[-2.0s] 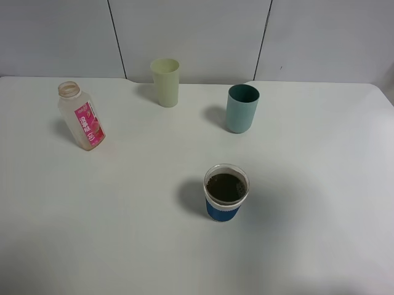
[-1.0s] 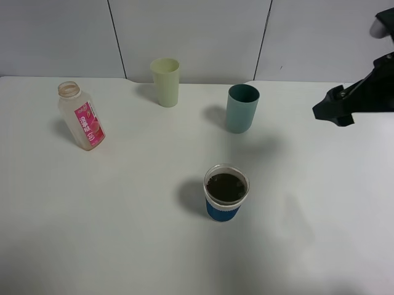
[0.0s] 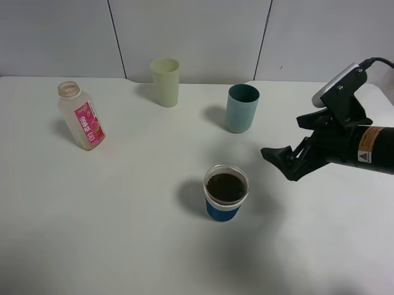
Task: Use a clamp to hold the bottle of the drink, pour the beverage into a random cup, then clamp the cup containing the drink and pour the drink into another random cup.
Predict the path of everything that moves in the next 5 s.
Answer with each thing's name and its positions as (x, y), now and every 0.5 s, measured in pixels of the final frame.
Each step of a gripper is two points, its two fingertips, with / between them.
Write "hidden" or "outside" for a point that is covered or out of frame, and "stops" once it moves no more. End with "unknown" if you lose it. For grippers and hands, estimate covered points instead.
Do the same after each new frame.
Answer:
black robot gripper: (261, 151)/(297, 119) (262, 167)/(294, 138) (255, 197)/(275, 158) (248, 225)/(256, 177) (241, 217)/(250, 167) (232, 219)/(244, 169) (223, 225)/(238, 173) (216, 226)/(232, 174) (211, 223)/(228, 174) (208, 216)/(224, 177) (208, 210)/(223, 177)

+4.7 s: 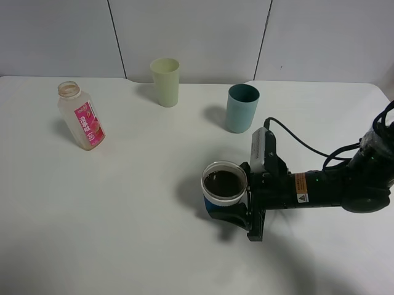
clear cup with blue sleeve: (223, 190) (224, 186) (231, 167) (245, 129) (272, 102) (304, 91) (333, 82) (326, 69) (287, 70) (284, 69) (282, 67)
black robot gripper: (208, 212)/(223, 179) (208, 208)/(223, 175) (214, 187)/(231, 158) (223, 149)/(243, 124) (244, 116)/(266, 97) (275, 102)/(296, 86) (304, 92)/(324, 77) (300, 80)/(316, 66) (268, 84)/(281, 69) (266, 84)/(280, 68) (264, 84)/(279, 67)

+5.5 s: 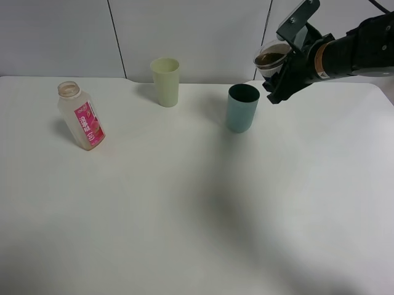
clear cup with blue sleeve: (280, 66) (281, 65) (278, 58) (278, 58) (282, 58) (284, 58) (285, 58) (286, 57) stops
black robot gripper: (263, 84)/(278, 66) (267, 84)/(281, 64) (265, 76)/(279, 57) (266, 77)/(279, 56) (270, 78)/(282, 54) (274, 79)/(285, 53) (275, 79)/(285, 51) (277, 78)/(286, 50) (279, 78)/(287, 48) (281, 78)/(287, 46) (282, 77)/(287, 44)

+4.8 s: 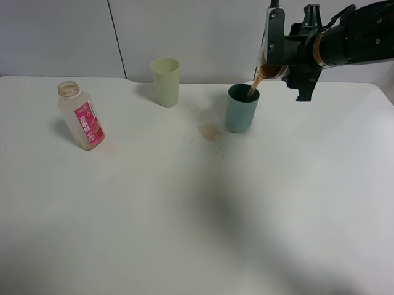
clear cup with blue sleeve: (288, 56) (289, 55) (290, 53) (286, 48) (287, 46) (281, 47) (274, 48) (246, 8) (191, 20) (147, 56) (130, 104)
black robot gripper: (282, 77)/(288, 45) (283, 76)/(287, 43) (286, 74)/(287, 42) (283, 69)/(282, 36) (285, 67)/(283, 34) (274, 66)/(280, 39) (260, 65)/(275, 44) (223, 14)/(242, 2) (166, 26)/(188, 14) (126, 72)/(149, 54) (113, 120)/(135, 99)

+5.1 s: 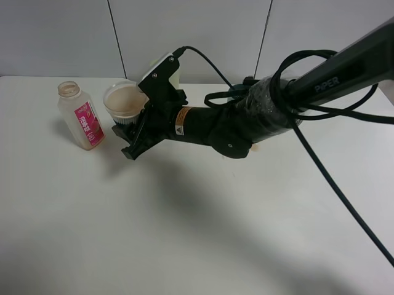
clear cup with blue sleeve: (128, 112) (127, 131) (126, 150) (126, 155) stops
black robot gripper: (112, 128)/(133, 106) (111, 148)/(132, 124) (110, 168)/(131, 142) (108, 175)/(131, 144) (104, 176)/(134, 137) (130, 146)/(161, 113) (167, 107)/(197, 83) (203, 67)/(233, 53) (288, 49)/(312, 40) outside outside

